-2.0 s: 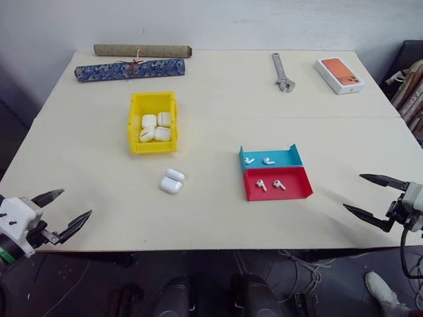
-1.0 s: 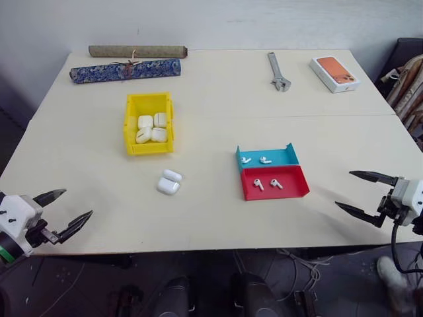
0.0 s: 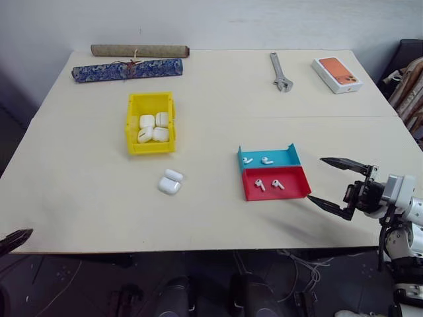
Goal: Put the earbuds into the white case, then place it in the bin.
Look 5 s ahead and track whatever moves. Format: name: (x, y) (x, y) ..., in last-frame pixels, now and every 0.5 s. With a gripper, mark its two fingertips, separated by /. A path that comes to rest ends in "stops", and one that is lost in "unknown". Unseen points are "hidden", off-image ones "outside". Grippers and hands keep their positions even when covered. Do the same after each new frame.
white earbud charging case: (171, 182) (168, 183) (174, 180) (176, 181) (178, 180) (171, 179) (176, 174) (211, 169) (223, 170) (219, 175) (222, 178)
white earbud: (278, 184) (275, 184) (282, 185) (283, 186) stops
white earbud: (266, 161) (264, 160) (270, 162) (273, 162) stops
left gripper: (3, 213)/(33, 229) (131, 175)/(157, 188) (156, 177)/(179, 189) (162, 181)/(189, 189) (166, 182)/(191, 187) (160, 180)/(183, 186) (169, 170)/(187, 186) (209, 159)/(222, 190) (220, 159)/(235, 192) (216, 166)/(231, 197) (219, 168)/(233, 200)
right gripper: (320, 158)/(307, 195) (309, 167)/(298, 203) (309, 177)/(296, 213) (312, 181)/(300, 218) (315, 183)/(302, 221) (313, 179)/(300, 216) (331, 181)/(315, 216) (354, 176)/(336, 209) (327, 164)/(315, 191) (289, 175)/(282, 190) (286, 179)/(280, 193)

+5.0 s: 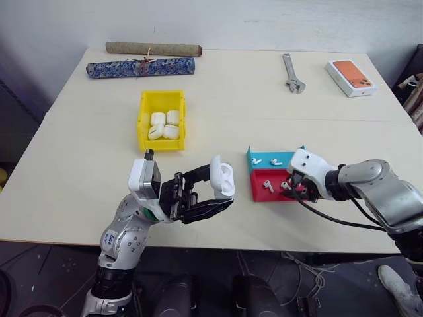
white earbud charging case: (222, 178) (223, 181) (222, 180) (223, 145) (225, 141) (227, 143) (229, 147) (229, 147) (206, 164) (201, 160) (199, 157)
white earbud: (286, 186) (286, 186) (287, 184) (288, 116) (246, 118) (240, 125) (238, 134) (235, 140) (211, 157) (206, 153) (202, 150)
left gripper: (219, 168)/(233, 200) (221, 171)/(234, 203) (220, 170)/(234, 202) (219, 140)/(236, 170) (221, 137)/(238, 164) (223, 139)/(240, 167) (226, 142)/(242, 170) (225, 142)/(242, 171) (204, 157)/(219, 184) (199, 154)/(214, 180) (196, 152)/(212, 176)
right gripper: (286, 179)/(280, 193) (284, 182)/(281, 188) (286, 181)/(283, 187) (287, 105)/(280, 118) (245, 104)/(239, 121) (240, 111)/(234, 128) (239, 120)/(233, 137) (269, 112)/(254, 160) (381, 180)/(357, 201) (295, 128)/(289, 153) (270, 148)/(270, 160)

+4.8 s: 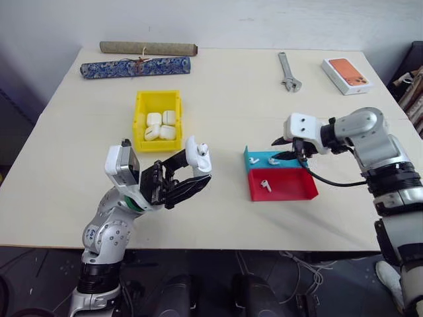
white earbud charging case: (198, 157) (199, 158) (199, 158) (199, 157) (202, 157) (221, 139) (227, 136) (230, 136) (230, 138) (225, 154) (219, 178)
white earbud: (202, 150) (202, 151) (202, 151) (202, 150) (206, 149) (226, 133) (231, 129) (234, 128) (234, 130) hidden hidden
white earbud: (273, 162) (273, 161) (273, 161) (272, 159) (271, 149) (283, 95) (257, 121) (243, 131) (238, 135) hidden hidden
left gripper: (196, 151)/(211, 176) (196, 153)/(213, 178) (196, 153)/(213, 176) (196, 152)/(213, 176) (199, 151)/(216, 176) (218, 135)/(235, 160) (223, 132)/(240, 156) (227, 132)/(243, 155) (227, 133)/(243, 157) (223, 146)/(236, 171) (218, 167)/(225, 193)
right gripper: (271, 145)/(270, 157) (268, 154)/(270, 164) (269, 153)/(270, 164) (268, 157)/(269, 162) (270, 145)/(270, 152) (283, 90)/(280, 95) (257, 114)/(254, 121) (243, 124)/(239, 131) (239, 129)/(234, 136) (241, 141)/(237, 148) (247, 158)/(245, 162)

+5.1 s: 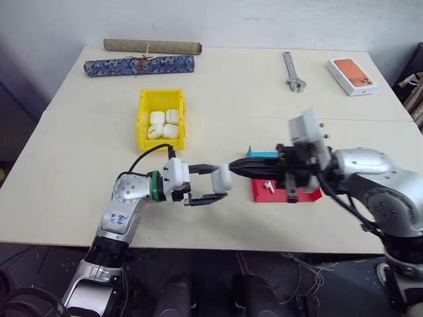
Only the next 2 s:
white earbud charging case: (221, 179) (223, 180) (151, 135) (161, 119) (165, 114)
left gripper: (221, 168)/(228, 194) (223, 169)/(229, 194) (145, 131)/(163, 143) (154, 110)/(173, 118) (155, 99)/(179, 109)
right gripper: (229, 164)/(229, 168) (236, 179)/(236, 182) (335, 155)/(317, 171) (331, 149)/(305, 175) (329, 149)/(300, 178)

